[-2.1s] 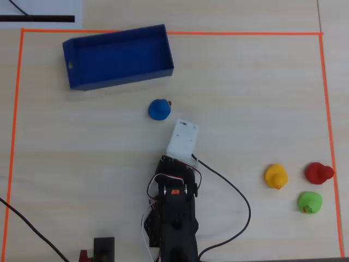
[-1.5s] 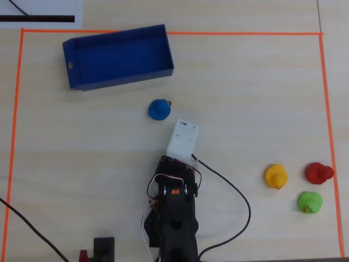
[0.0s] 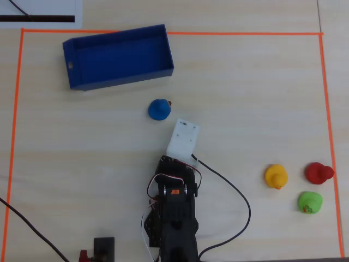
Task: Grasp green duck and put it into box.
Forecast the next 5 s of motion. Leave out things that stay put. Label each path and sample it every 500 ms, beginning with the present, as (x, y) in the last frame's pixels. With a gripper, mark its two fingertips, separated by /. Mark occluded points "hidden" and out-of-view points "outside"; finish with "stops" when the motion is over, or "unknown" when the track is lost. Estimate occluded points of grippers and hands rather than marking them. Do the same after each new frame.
gripper: (172, 161)/(171, 160) (172, 161)/(171, 160) (172, 161)/(171, 160) (185, 159)/(174, 153) (259, 136)/(244, 112) (343, 150)/(332, 110) outside outside (348, 231)/(347, 194) (331, 226)/(330, 191) (327, 221)/(325, 187)

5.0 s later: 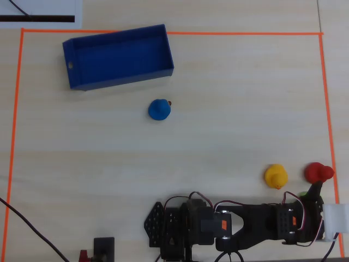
green duck: (310, 202) (310, 202) (310, 202) (311, 202) (309, 198) (308, 195) (258, 132) (176, 109) (127, 61) (120, 67) (115, 72)
gripper: (327, 221)/(325, 187) (317, 218)/(313, 186) (316, 221)/(311, 189) (314, 226)/(307, 194) (313, 225)/(312, 218) (308, 215)/(307, 209) (264, 135)/(262, 129) (174, 110)/(170, 106) (123, 64)/(119, 60) (124, 55)/(117, 51) (130, 52)/(111, 39)

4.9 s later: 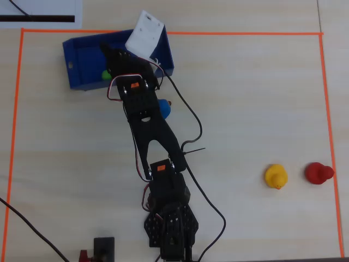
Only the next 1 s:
gripper: (125, 54)/(104, 40) (152, 95)/(152, 95) (163, 138)/(163, 138)

